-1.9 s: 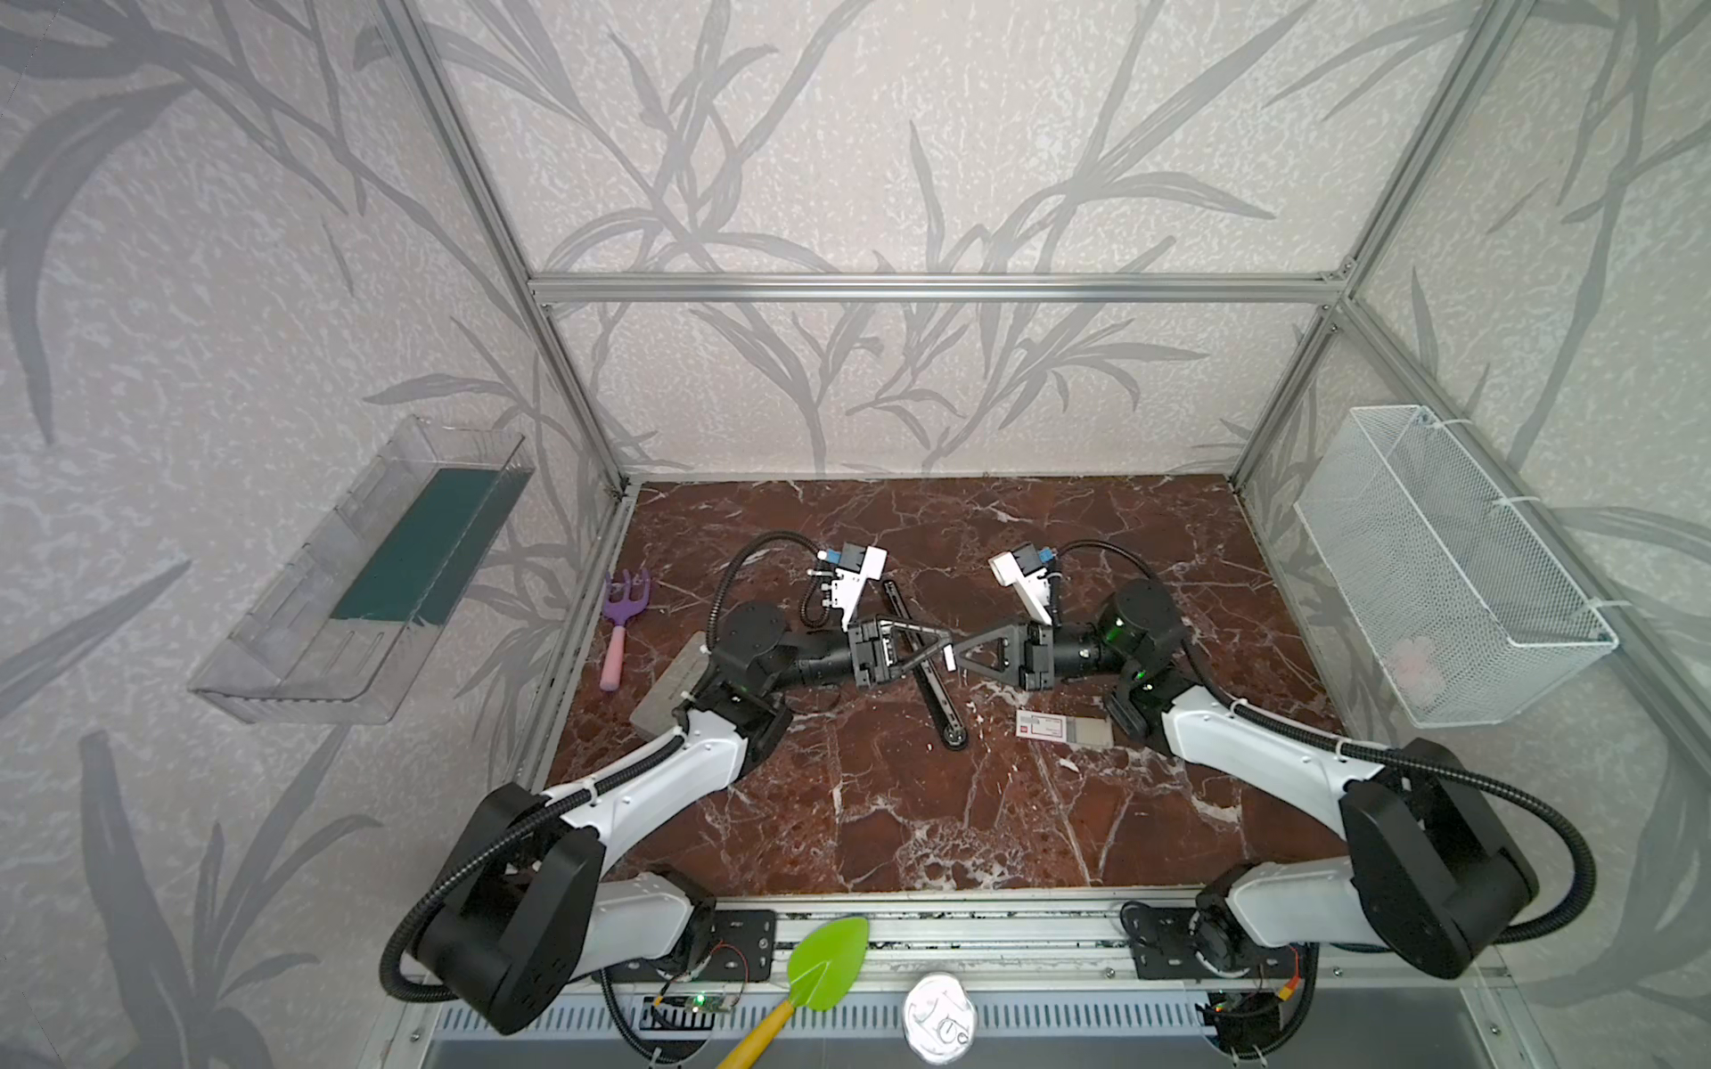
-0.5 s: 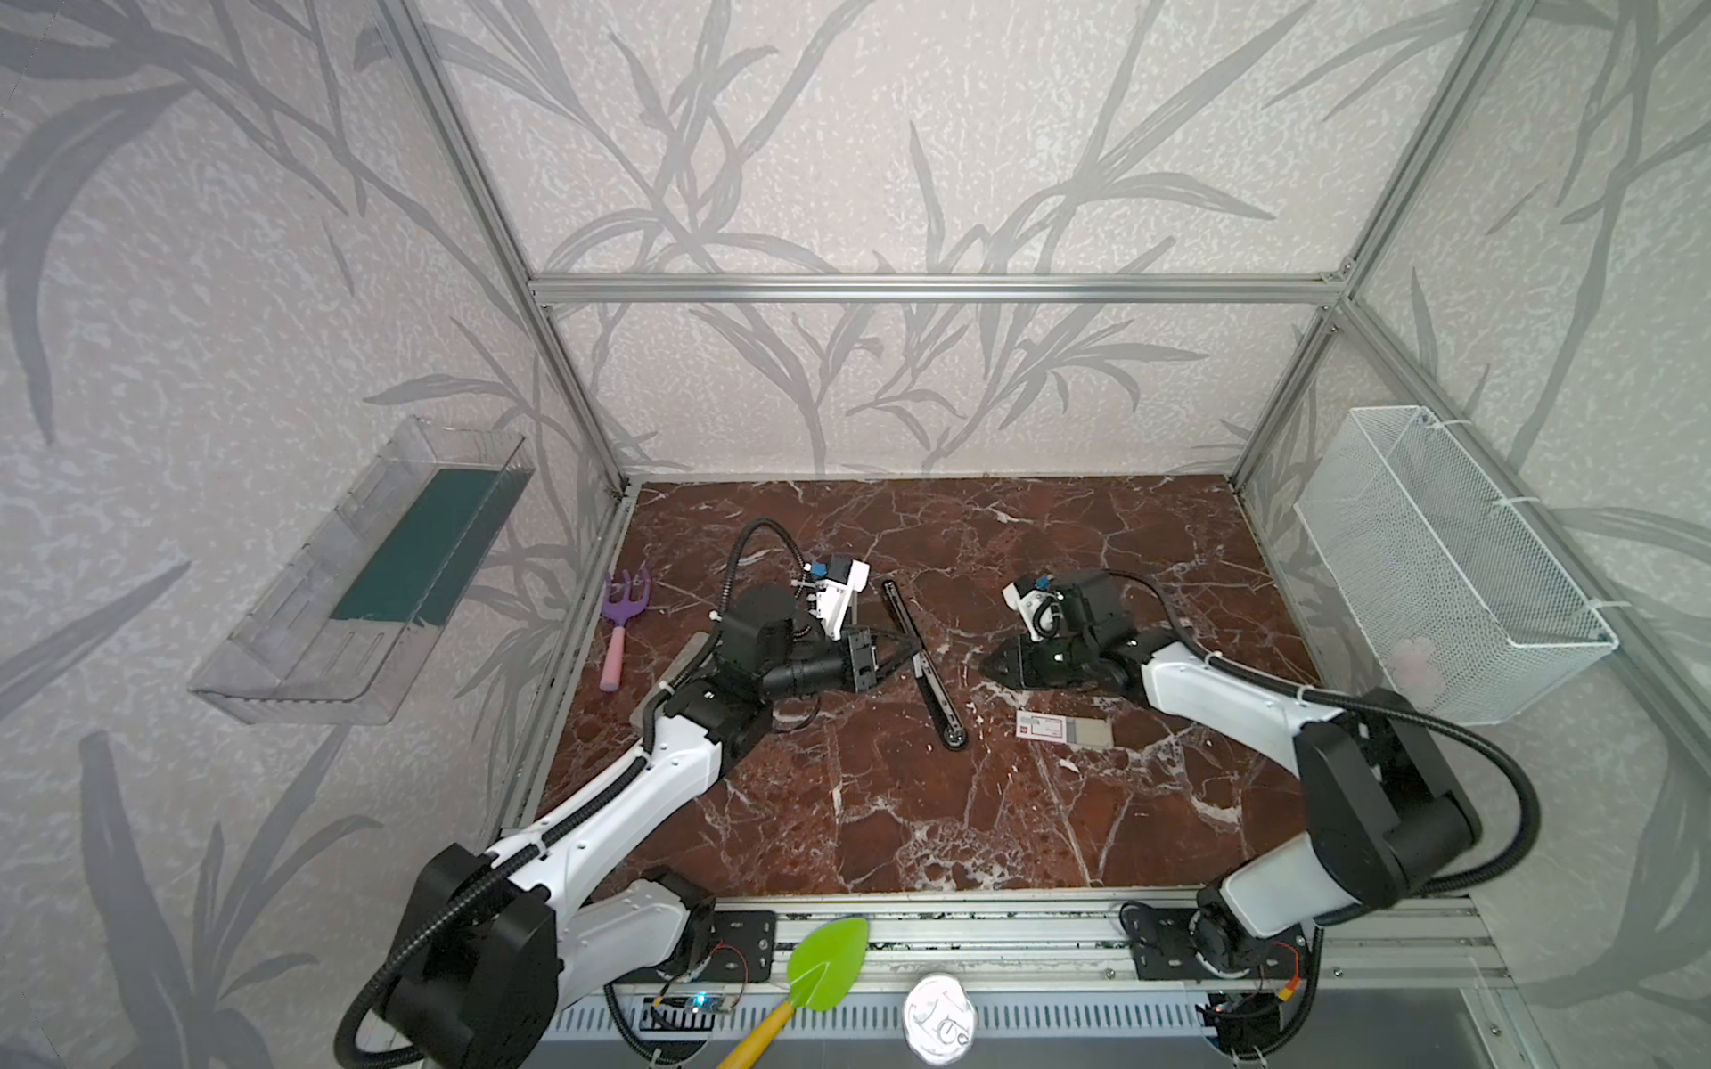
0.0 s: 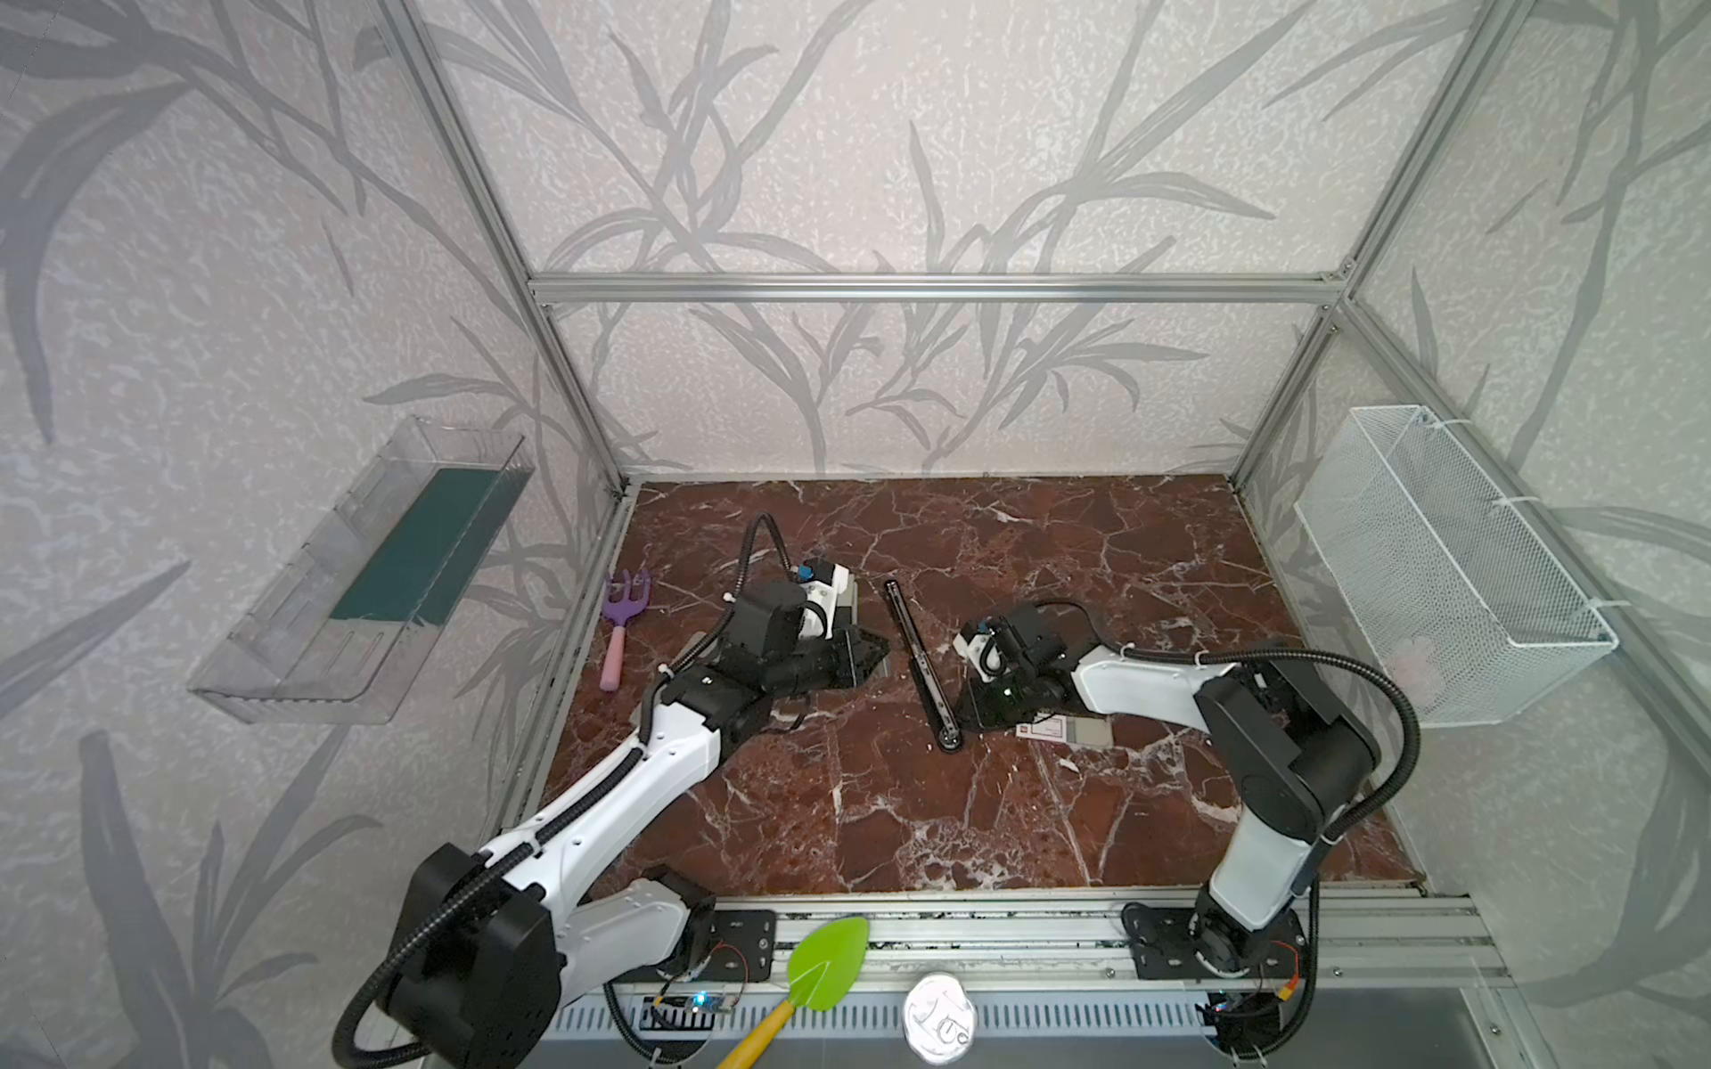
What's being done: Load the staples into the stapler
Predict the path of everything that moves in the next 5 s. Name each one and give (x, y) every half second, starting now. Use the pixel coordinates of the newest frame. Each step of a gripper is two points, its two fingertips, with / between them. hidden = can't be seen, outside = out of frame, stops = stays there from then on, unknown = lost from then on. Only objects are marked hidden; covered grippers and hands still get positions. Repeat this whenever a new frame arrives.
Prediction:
robot's left gripper: (881, 645)/(888, 645) (872, 640)/(881, 638) (908, 640)/(918, 639) (874, 645)/(898, 643) (871, 629)/(898, 631) (869, 635)/(895, 637) (864, 661)/(890, 662) (860, 675)/(883, 676) (869, 660)/(889, 663) stops
robot's right gripper: (949, 724)/(957, 723) (928, 729)/(935, 729) (980, 708)/(987, 709) (983, 709)/(992, 709) stops

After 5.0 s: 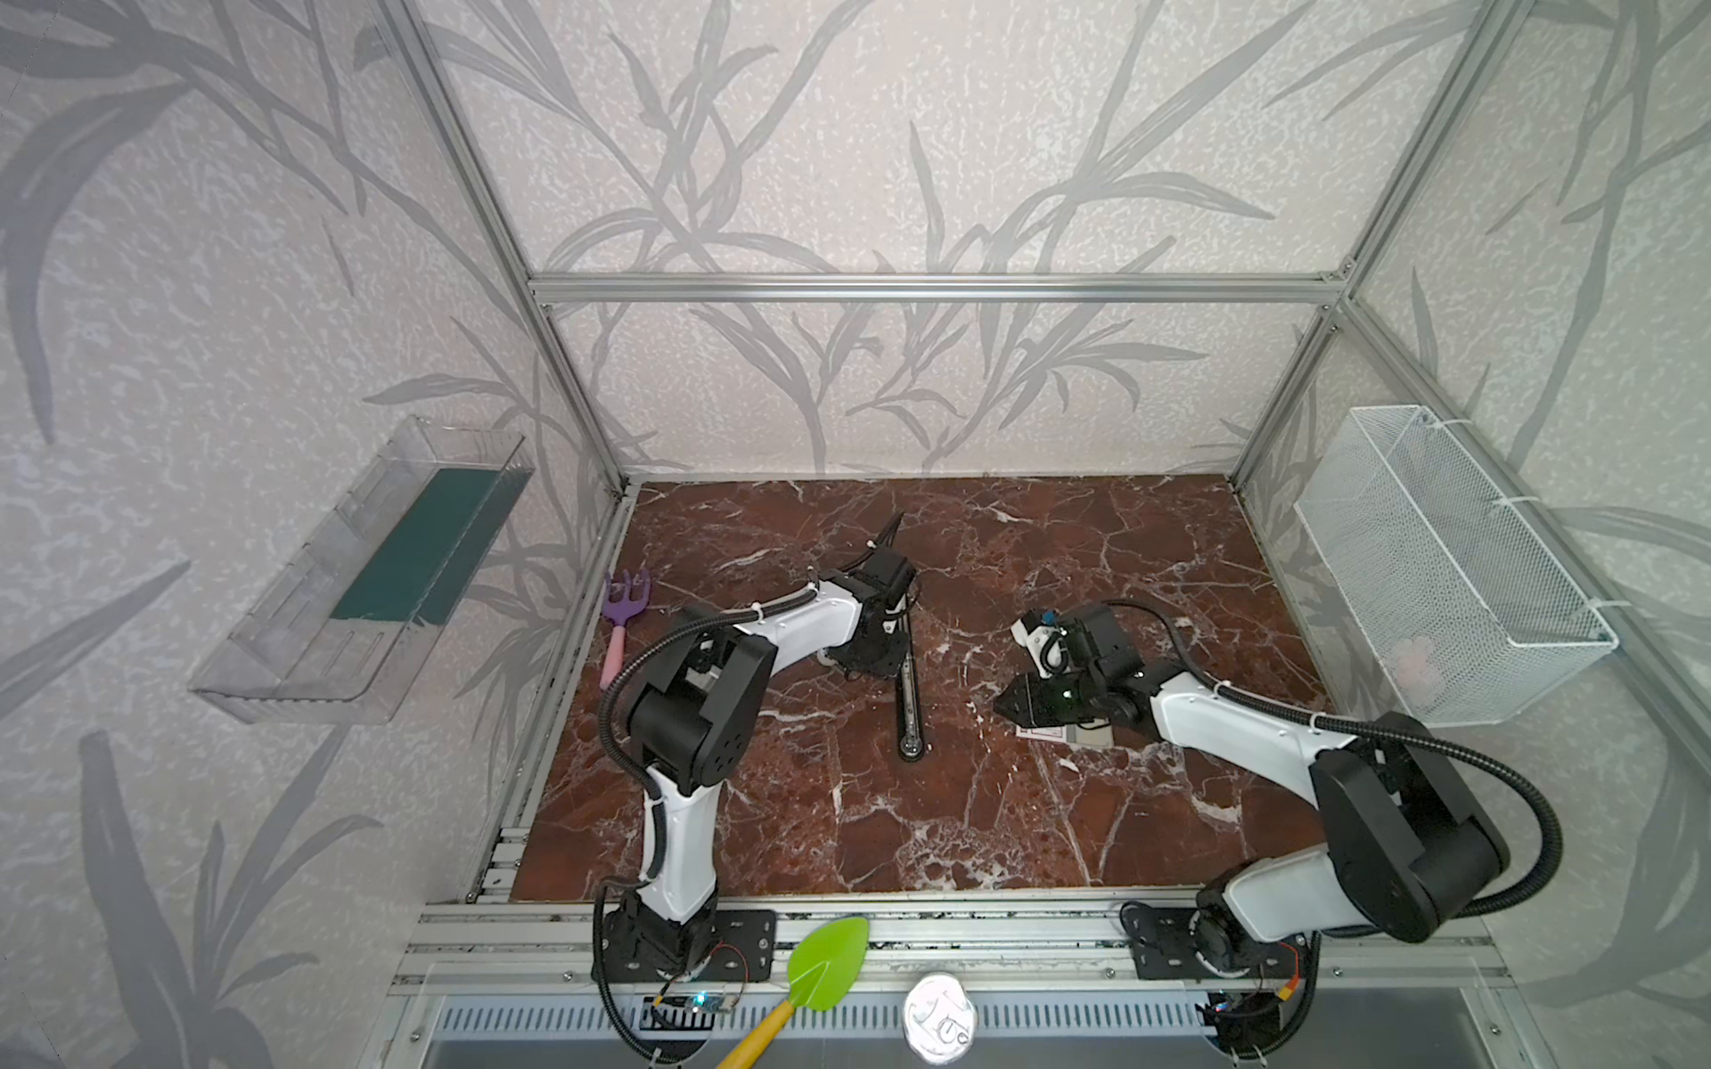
robot's left gripper: (876, 665)/(889, 669) (875, 674)/(883, 676) (871, 671)/(889, 676) (879, 666)/(888, 669) (876, 669)/(884, 672) (875, 643)/(883, 645) (904, 615)/(911, 616) (925, 608)/(931, 609) (939, 610)/(944, 611) stops
robot's right gripper: (994, 708)/(1004, 708) (992, 707)/(1002, 707) (993, 709)/(1002, 708) (993, 709)/(1003, 709) (993, 709)/(1003, 709) (984, 686)/(996, 687) (964, 603)/(970, 604) (956, 588)/(953, 585) stops

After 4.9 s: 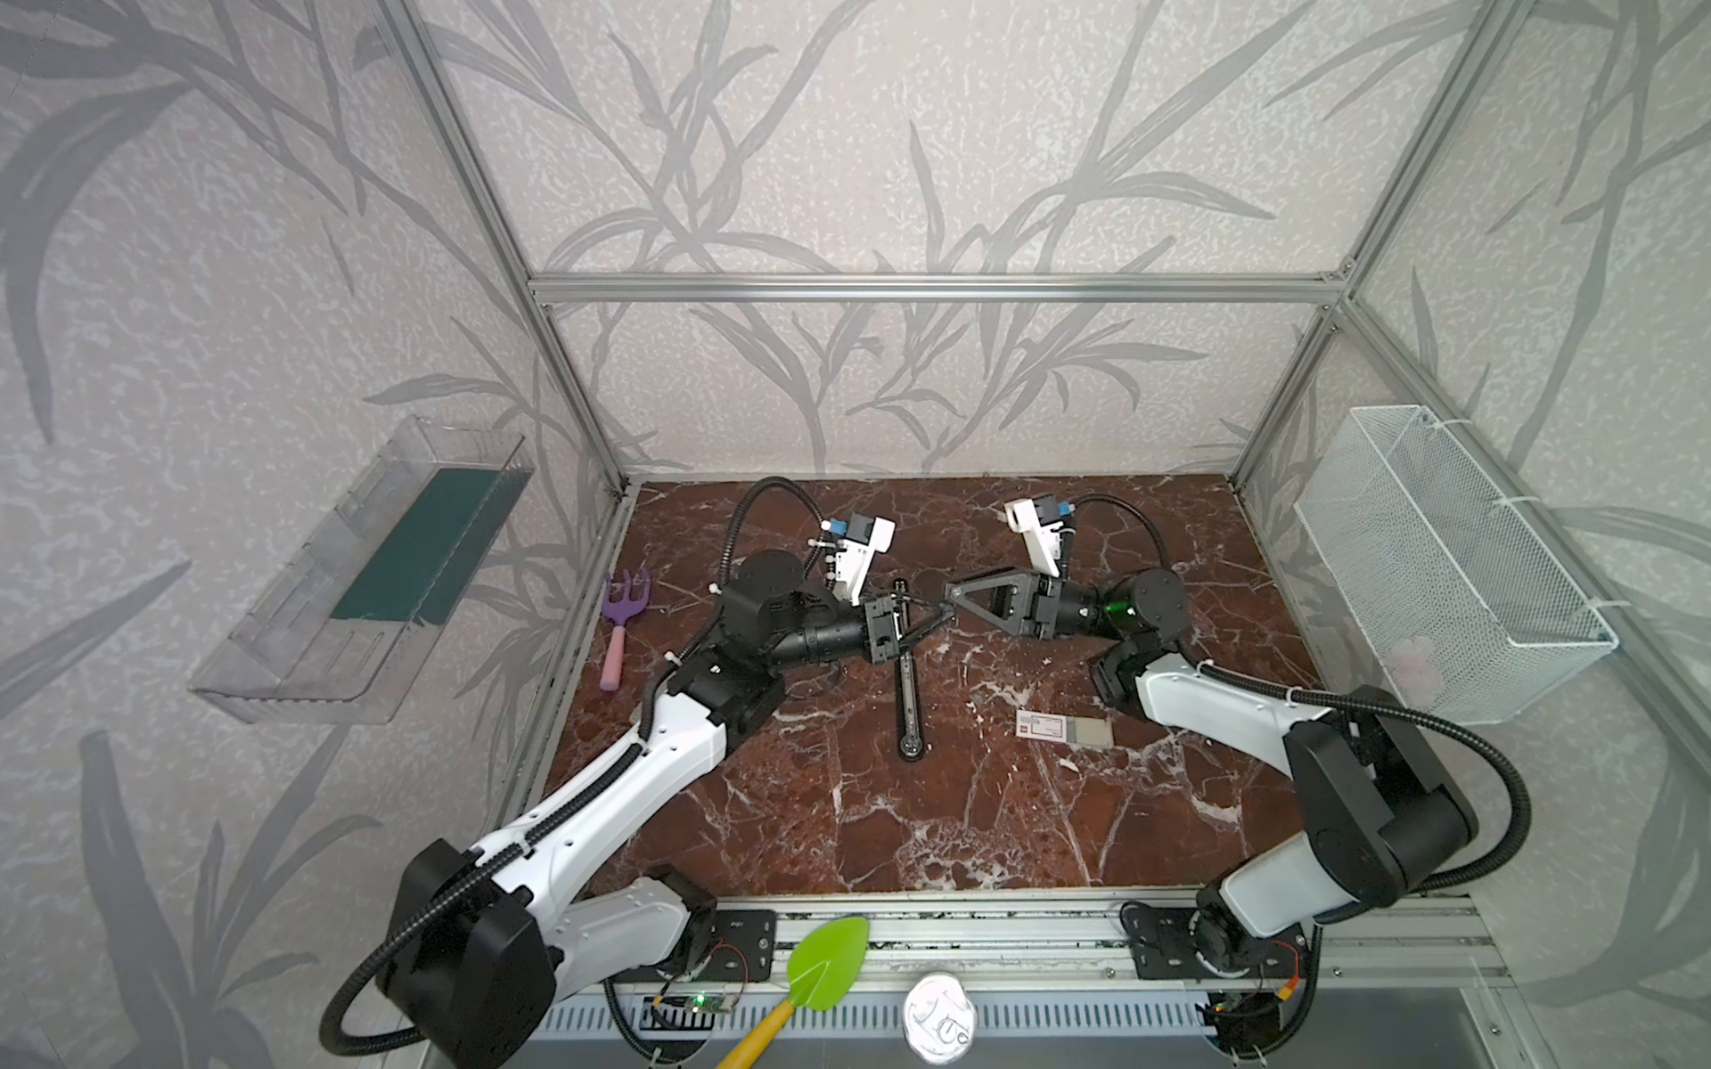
silver staple strip: (949, 599) (952, 599) (954, 599) (979, 593) (968, 609) (965, 631) hidden hidden hidden hidden hidden
robot's left gripper: (947, 611)/(951, 612) (947, 610)/(950, 611) (943, 610)/(952, 613) (872, 630)/(888, 627) (866, 741)/(883, 738) (920, 726)/(934, 725) (850, 728)/(866, 725) stops
robot's right gripper: (953, 593)/(946, 589) (953, 590)/(950, 588) (957, 586)/(954, 584) (979, 576)/(977, 576) (968, 593)/(968, 594) (966, 619)/(968, 620) (920, 634)/(926, 633) (919, 657)/(926, 654) stops

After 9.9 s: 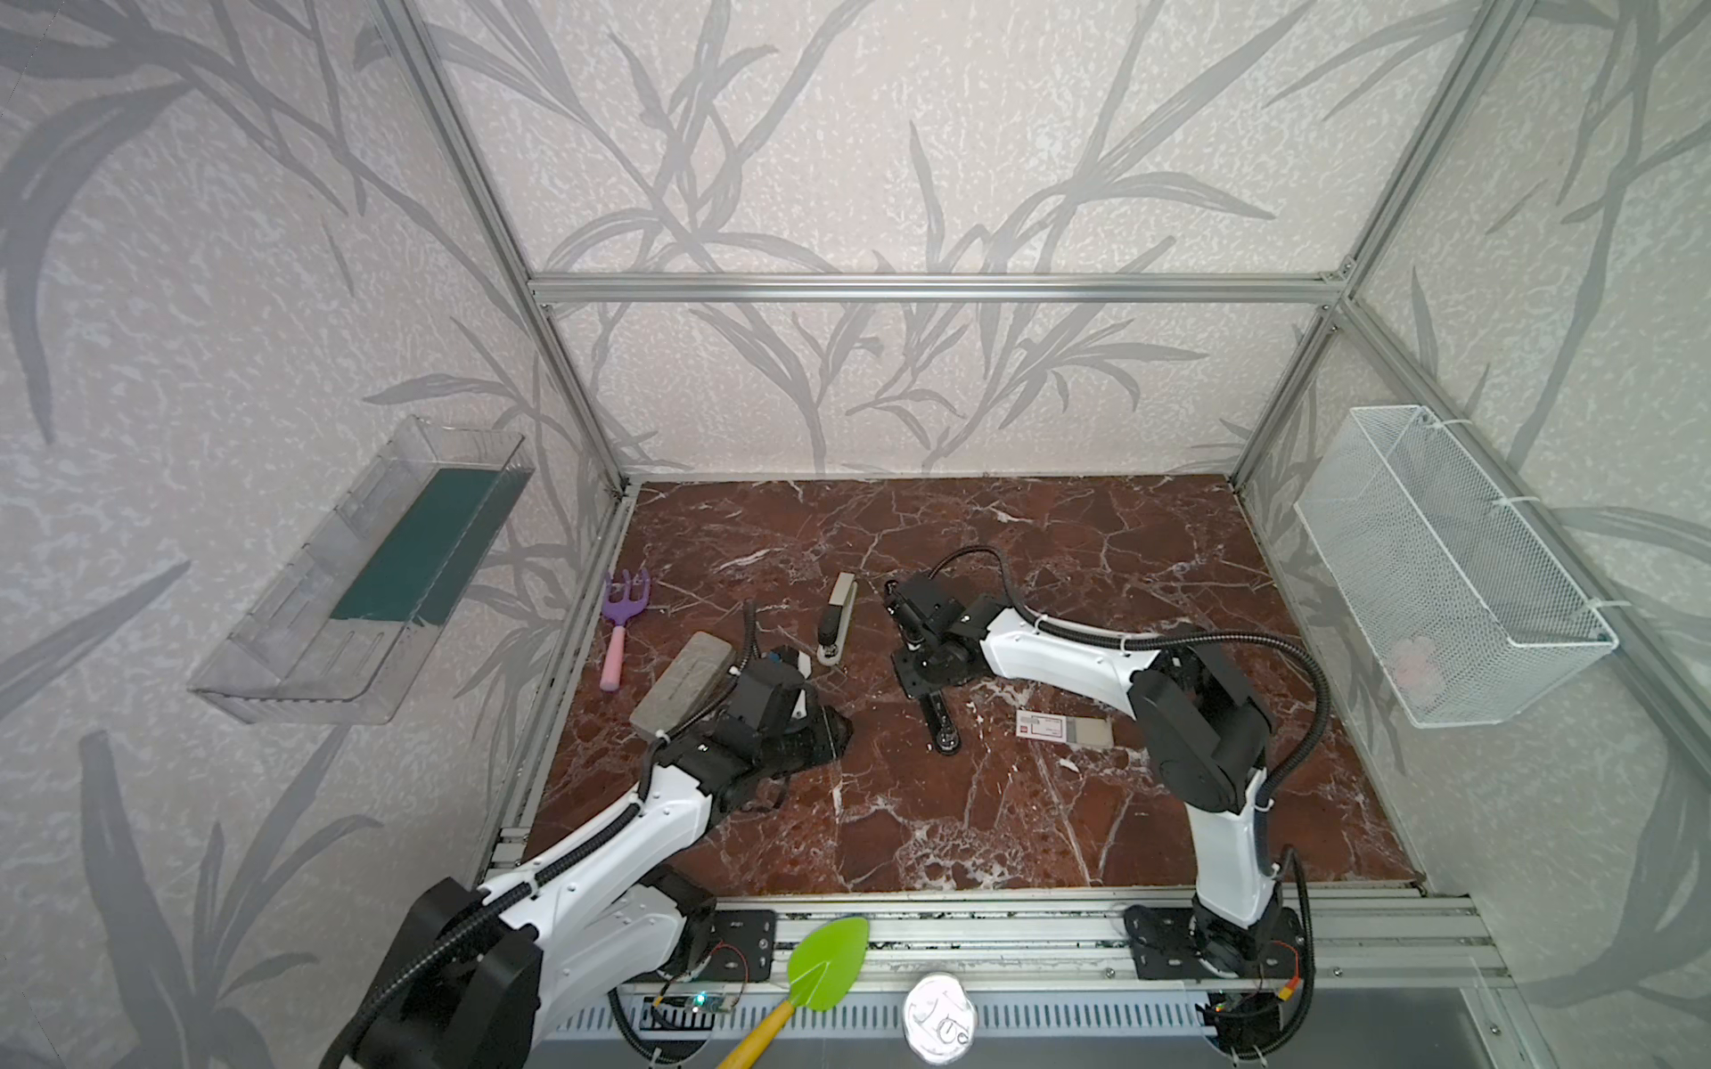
black stapler: (920, 668) (920, 668) (920, 668) (920, 668) (920, 668) (933, 682) (931, 698) (914, 715) (903, 722) (896, 720) (883, 719)
small staple box: (1064, 730) (1064, 730) (1064, 730) (1064, 730) (1064, 730) (1064, 730) hidden hidden hidden hidden (1222, 804)
robot's left gripper: (835, 733)/(853, 727) (835, 733)/(853, 727) (829, 726)/(852, 718) (824, 683)/(852, 671) (821, 685)/(849, 672) (813, 688)/(840, 674) (795, 672)/(825, 652) (806, 662)/(832, 642) (822, 657)/(841, 643) (825, 652)/(834, 646) (811, 656)/(822, 652)
robot's right gripper: (905, 679)/(925, 671) (910, 696)/(930, 689) (920, 685)/(944, 676) (921, 698)/(948, 687) (901, 652)/(926, 643) (904, 647)/(916, 642) (899, 693)/(910, 686) (869, 705)/(879, 695) (861, 709)/(870, 697) (855, 709)/(871, 688) (920, 708)/(938, 686)

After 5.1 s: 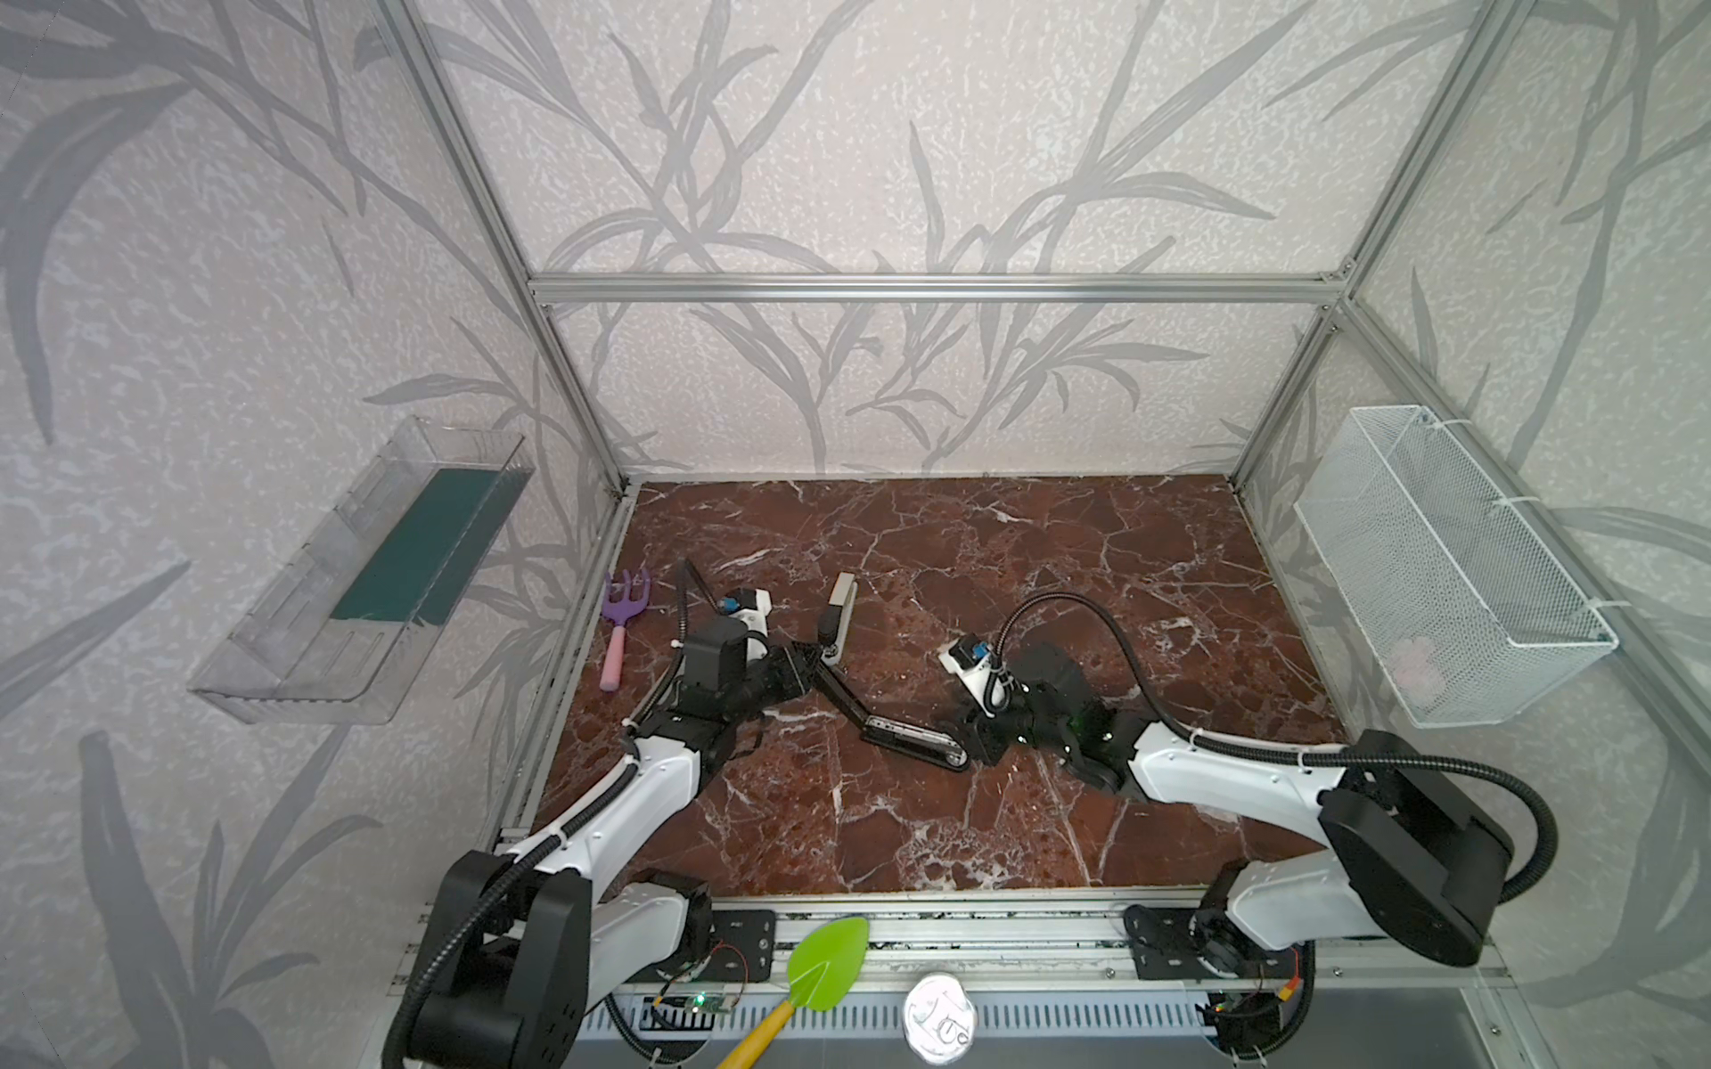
black stapler: (880, 719) (877, 716) (877, 719) (878, 725) (884, 732) (896, 740) (904, 746) stops
robot's left gripper: (809, 652)/(820, 648) (807, 642)/(819, 641) (814, 647)/(826, 647) (820, 654)/(833, 656) (838, 668)/(852, 674) (867, 673)/(881, 680) (886, 682)/(901, 691) (897, 689)/(915, 701) (903, 695)/(924, 710) stops
robot's right gripper: (932, 722)/(949, 701) (943, 758)/(958, 735) (941, 758)/(948, 744) (934, 762)/(937, 754) stops

